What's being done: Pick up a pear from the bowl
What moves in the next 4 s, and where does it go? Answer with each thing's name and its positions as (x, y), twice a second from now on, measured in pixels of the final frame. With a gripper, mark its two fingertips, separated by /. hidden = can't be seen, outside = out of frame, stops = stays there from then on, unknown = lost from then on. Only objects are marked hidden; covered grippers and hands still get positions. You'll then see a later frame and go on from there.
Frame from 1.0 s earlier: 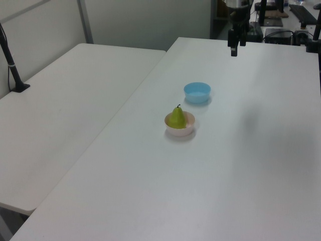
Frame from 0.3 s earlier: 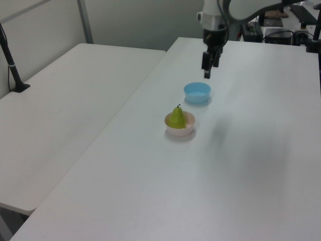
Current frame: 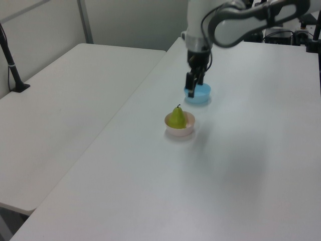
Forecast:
green pear: (177, 119) (177, 119) (177, 120) (174, 117) (183, 95) (211, 89) (219, 100) (225, 106) (226, 107)
gripper: (201, 84)/(192, 96) (185, 107)/(176, 120) (181, 115)/(173, 127) (179, 115)/(172, 126) (185, 90)/(178, 100) (214, 80)/(211, 89) (221, 96)/(220, 107) (222, 96)/(220, 109) (219, 83)/(217, 96)

